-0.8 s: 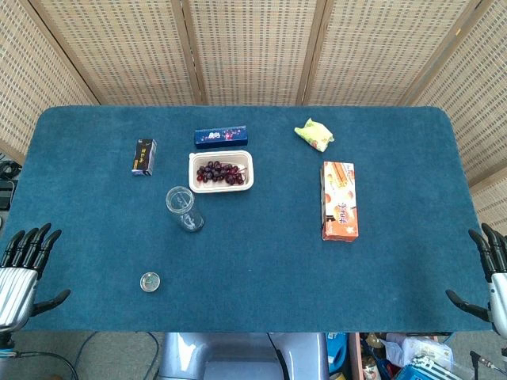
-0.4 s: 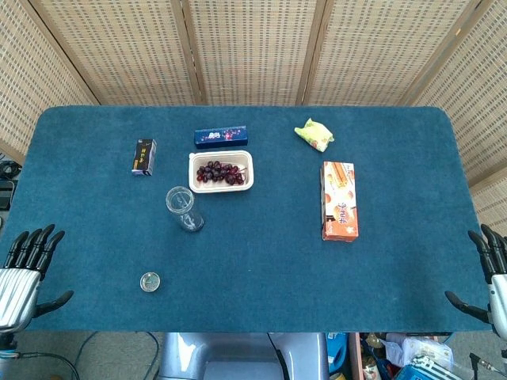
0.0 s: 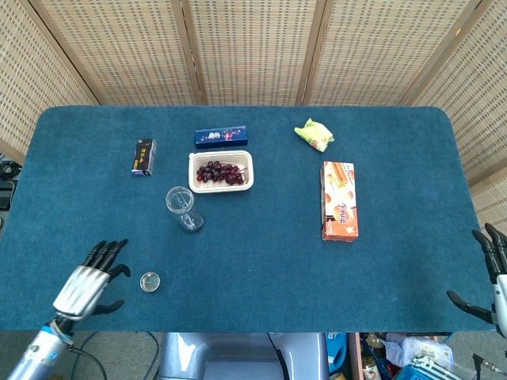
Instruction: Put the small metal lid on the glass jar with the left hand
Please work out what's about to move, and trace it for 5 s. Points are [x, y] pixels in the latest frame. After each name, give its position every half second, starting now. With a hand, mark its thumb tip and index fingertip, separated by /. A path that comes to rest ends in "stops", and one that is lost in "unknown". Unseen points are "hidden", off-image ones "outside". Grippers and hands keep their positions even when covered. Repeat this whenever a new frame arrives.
small round metal lid: [150, 282] [150, 282] [150, 282] [150, 282] [150, 282] [149, 279] [150, 253] [155, 216] [164, 195] [170, 193] [177, 198]
left robot hand: [124, 302]/[129, 275] [139, 290]/[142, 277] [143, 287]/[146, 279] [145, 285]/[147, 280] [145, 283]/[147, 279] [144, 281]/[145, 278] [143, 256]/[143, 252] [147, 219]/[147, 215] [156, 198]/[156, 194] [164, 197]/[163, 194] [166, 199]/[167, 171]
right robot hand: [448, 291]/[473, 230] [450, 291]/[477, 230] [450, 291]/[478, 230] [451, 291]/[479, 229] [452, 291]/[480, 229] [453, 290]/[481, 229] [452, 290]/[479, 229] [452, 289]/[480, 228] [456, 287]/[484, 226] [458, 286]/[488, 225] [458, 286]/[488, 225]

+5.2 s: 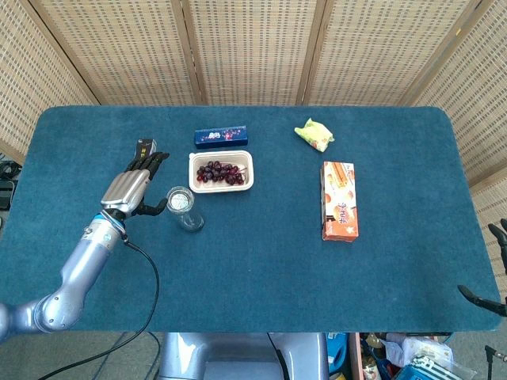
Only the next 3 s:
left robot hand: [166, 199]/[169, 154] [154, 199]/[162, 165] [146, 203]/[160, 190] [153, 200]/[169, 189] [161, 204]/[175, 199] [158, 203]/[170, 199] [157, 200]/[170, 196]

